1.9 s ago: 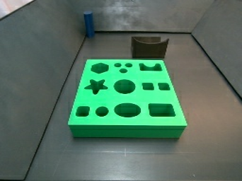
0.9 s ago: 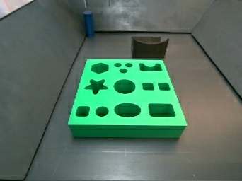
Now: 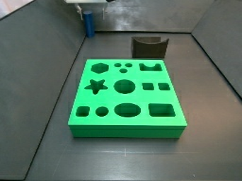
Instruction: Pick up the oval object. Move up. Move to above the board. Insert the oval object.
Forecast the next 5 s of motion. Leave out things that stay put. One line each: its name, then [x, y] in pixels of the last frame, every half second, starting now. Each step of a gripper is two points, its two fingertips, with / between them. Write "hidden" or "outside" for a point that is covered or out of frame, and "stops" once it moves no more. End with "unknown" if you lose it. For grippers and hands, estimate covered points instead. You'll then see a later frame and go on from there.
blue oval peg: [89, 25] [93, 25] [94, 24] [95, 23] [91, 14] [88, 7] hidden hidden [84, 0] [88, 0] [95, 0]
gripper: [103, 19]/[84, 20] [98, 20]/[90, 20] [97, 20]/[89, 20] [99, 19]/[90, 19] [98, 9]/[89, 9] outside outside outside outside outside outside

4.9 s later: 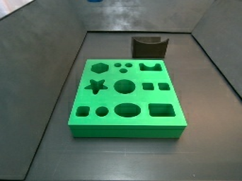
blue oval peg: [93, 0] [102, 0] [109, 0] [115, 1] [124, 7] [127, 26] [129, 34] [128, 45] [129, 56] [132, 66] [134, 79]
gripper: outside outside outside outside outside [144, 11]/[118, 7] [144, 23]/[122, 16] [137, 38]/[123, 28] [134, 55]/[130, 43] [134, 66]/[130, 53] [141, 82]/[137, 69]

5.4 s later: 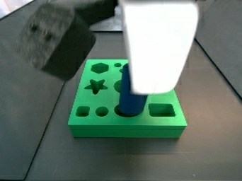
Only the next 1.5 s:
blue oval peg: [135, 90] [131, 94] [125, 98] hidden
green board with shaped holes: [126, 96] [126, 96] [124, 96] [121, 96]
gripper: [138, 91]/[135, 78] [131, 95]/[128, 81] [125, 98]/[124, 85] [120, 106]/[119, 92]

